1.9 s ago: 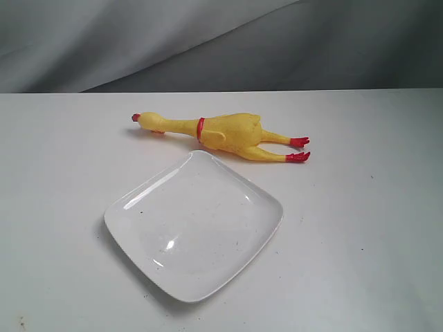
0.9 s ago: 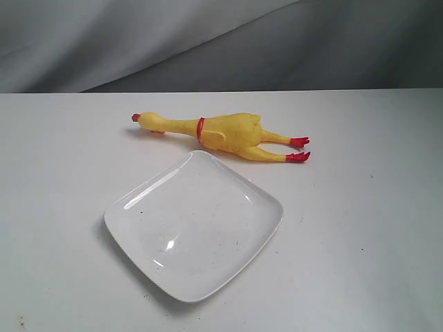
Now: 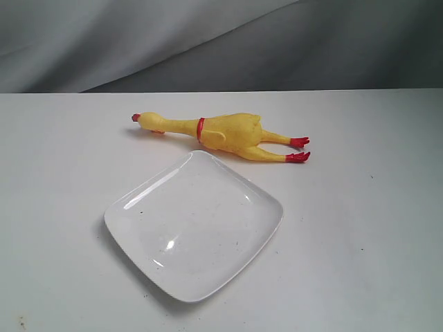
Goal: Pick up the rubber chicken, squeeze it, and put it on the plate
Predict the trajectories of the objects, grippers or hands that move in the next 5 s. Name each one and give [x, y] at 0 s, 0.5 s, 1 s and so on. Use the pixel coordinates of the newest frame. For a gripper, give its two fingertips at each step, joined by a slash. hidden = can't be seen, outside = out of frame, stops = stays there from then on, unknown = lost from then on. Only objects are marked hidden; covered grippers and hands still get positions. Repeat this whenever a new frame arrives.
yellow rubber chicken: [225, 135] [225, 135] [225, 135] [225, 135] [226, 134] [232, 129] [237, 106] [248, 76] [230, 102] [212, 128] [198, 150]
robot's right gripper: outside outside [302, 124]/[309, 116] [270, 168]/[284, 148] [252, 162]/[267, 145] [257, 162]/[262, 156] [256, 111]/[260, 106] [299, 43]/[301, 36] [261, 196]/[261, 187] [253, 172]/[254, 163] [231, 137]/[232, 129]

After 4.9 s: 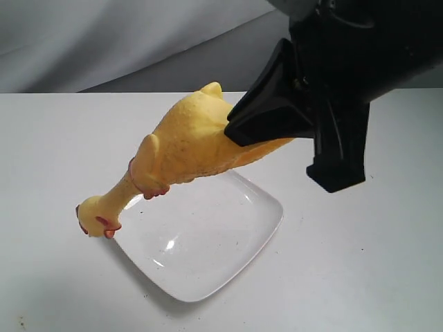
yellow rubber chicken: [197, 149] [201, 154] [204, 158] [202, 150] [204, 152] [203, 157] [198, 161] stops
robot's left gripper: outside [34, 112]/[65, 164] [126, 132]/[145, 183] [132, 115]/[157, 162] [144, 133]/[155, 161] [135, 114]/[170, 189] [144, 138]/[157, 167] [138, 127]/[164, 190] [131, 123]/[160, 173] [143, 143]/[155, 167] [125, 120]/[165, 186]
robot's right gripper: [232, 135]/[234, 127] [227, 142]/[229, 134] [225, 146]/[227, 139] [223, 144]/[225, 137] [223, 149]/[224, 142] stops

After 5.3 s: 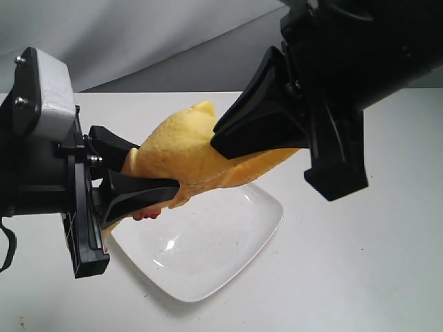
yellow rubber chicken: [199, 160] [197, 155] [191, 138] [194, 133] [208, 170] [218, 209] [221, 225] stops
white square plate: [194, 225] [194, 225] [194, 225] [194, 225] [196, 227] [200, 230] stops
robot's left gripper: [140, 143]/[154, 168] [142, 143]/[157, 174] [71, 65]/[130, 139] outside outside outside outside stops
robot's right gripper: [219, 147]/[220, 139] [219, 148]/[220, 141] [209, 101]/[211, 95] [210, 147]/[211, 142] [217, 174]/[218, 168] [264, 249]/[273, 230] [314, 109]/[314, 108] outside outside outside outside

